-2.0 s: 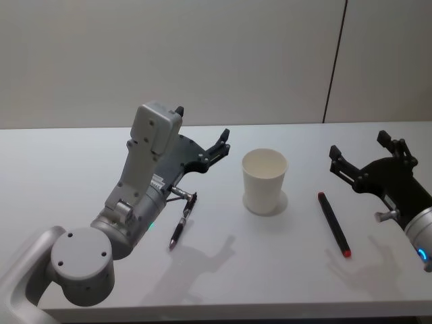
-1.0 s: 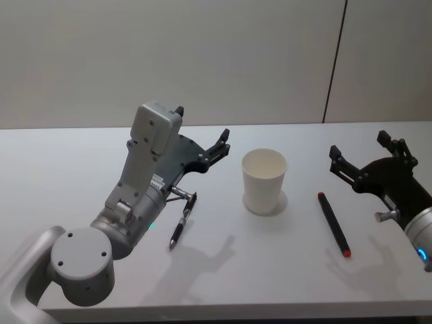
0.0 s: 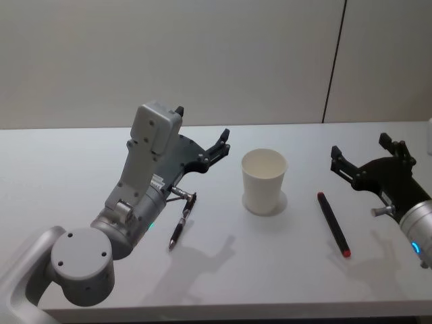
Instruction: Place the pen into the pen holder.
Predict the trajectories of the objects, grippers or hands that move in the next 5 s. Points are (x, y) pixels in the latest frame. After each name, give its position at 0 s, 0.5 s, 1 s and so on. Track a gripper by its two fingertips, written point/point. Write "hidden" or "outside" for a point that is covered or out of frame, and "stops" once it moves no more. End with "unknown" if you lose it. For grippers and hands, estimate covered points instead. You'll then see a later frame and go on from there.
black marker with red ends: (334, 224) (334, 224) (334, 224) (334, 224) (334, 224) (334, 224) (334, 224) (334, 224) (333, 226) (334, 211) (336, 184)
robot's right gripper: (333, 150)/(379, 137) (329, 167)/(373, 156) (323, 190)/(365, 182) (316, 204)/(356, 197) (311, 212)/(350, 205) (310, 219)/(349, 213) (311, 223)/(349, 217) (318, 228)/(342, 224) (323, 232)/(337, 229) (329, 226)/(338, 224) (333, 198)/(340, 197)

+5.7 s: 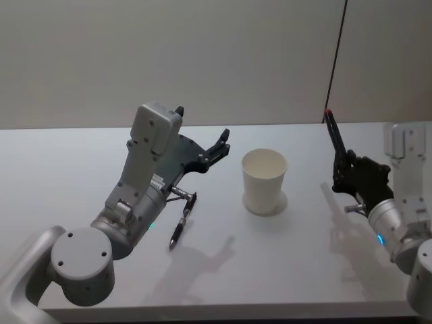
black marker with red ends: (340, 147) (331, 120) (299, 101) (274, 105) (269, 110) (264, 116) (259, 122) (263, 142) (267, 162) (268, 170) (268, 171)
robot's right gripper: (337, 156)/(345, 154) (329, 130)/(337, 128) (297, 114)/(305, 110) (275, 117)/(283, 114) (267, 128)/(273, 124) (263, 133)/(269, 130) (259, 132)/(265, 129) (254, 132)/(265, 126) (246, 135)/(273, 121) (244, 135)/(280, 116) (266, 120)/(305, 106)

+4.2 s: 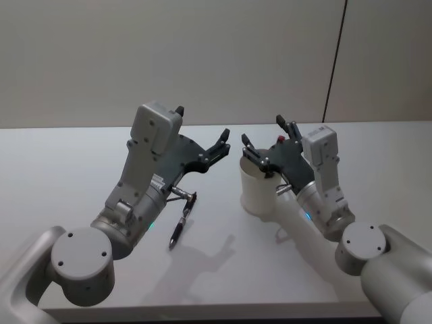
robot's left gripper: (179, 114)/(222, 136) (179, 114)/(222, 136) (179, 114)/(222, 136) (179, 114)/(222, 136) (179, 114)/(222, 136) (179, 114)/(222, 136) (179, 114)/(222, 136) (162, 127)/(205, 147) (149, 153)/(190, 168) (154, 179)/(192, 191) (161, 195)/(197, 208)
robot's right gripper: (244, 136)/(276, 119) (248, 131)/(285, 114) (276, 111)/(317, 98) (309, 102)/(354, 92) (338, 115)/(385, 108) (361, 130)/(408, 125) (369, 135)/(416, 131) (371, 136)/(418, 133) stops

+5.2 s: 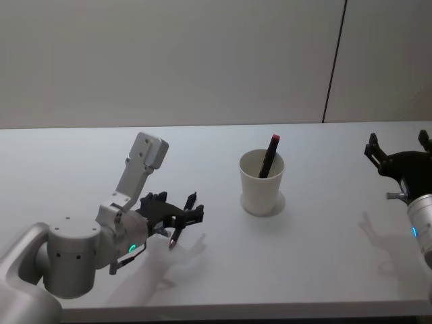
black and clear ballpoint pen: (183, 221) (183, 221) (183, 221) (183, 221) (183, 220) (182, 219) (181, 215) (174, 190) (170, 160) (170, 133) (175, 108)
robot's left gripper: (163, 200)/(198, 213) (164, 209)/(198, 223) (163, 216)/(197, 230) (161, 222)/(193, 235) (165, 226)/(184, 234) (170, 231)/(175, 233) (169, 230)/(174, 232) (162, 203)/(167, 205) (155, 173)/(161, 175) (152, 146)/(158, 149) (156, 125)/(162, 129)

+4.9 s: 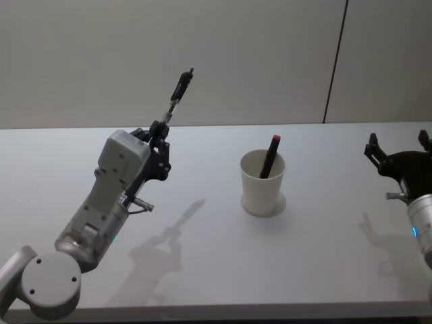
black and clear ballpoint pen: (170, 111) (195, 96) (213, 97) (219, 98) stops
robot's left gripper: (154, 128)/(161, 131) (174, 114)/(181, 118) (191, 113)/(197, 118) (196, 113)/(202, 119) stops
robot's right gripper: (372, 137)/(419, 134) (372, 137)/(419, 134) (371, 137)/(418, 133) (354, 135)/(400, 129) (330, 136)/(372, 125) (299, 139)/(336, 124) (274, 136)/(303, 117) (265, 116)/(285, 99) (269, 91)/(280, 80) (249, 85)/(261, 77) (230, 84)/(244, 76)

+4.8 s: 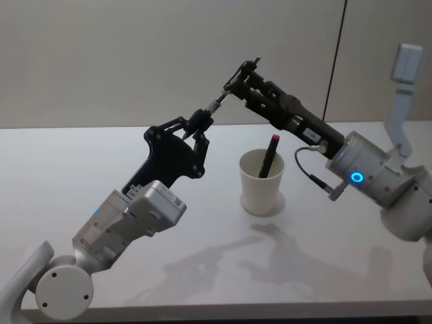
black and clear ballpoint pen: (221, 98) (221, 98) (221, 98) (221, 98) (223, 95) (226, 90) (229, 87) (236, 84) (254, 85) (275, 92) (279, 117)
robot's left gripper: (198, 114)/(204, 119) (198, 114)/(204, 119) (198, 114)/(204, 119) (198, 114)/(204, 119) (198, 113)/(204, 119) (192, 105)/(212, 123) (182, 96)/(222, 132) stops
robot's right gripper: (236, 86)/(250, 77) (223, 81)/(239, 74) (216, 76)/(229, 70) (219, 71)/(225, 69) (222, 68)/(225, 67) (224, 64)/(227, 64) (226, 60)/(229, 59) (233, 59)/(237, 57) (248, 62)/(254, 60) (268, 72)/(274, 70) (277, 101)/(283, 98)

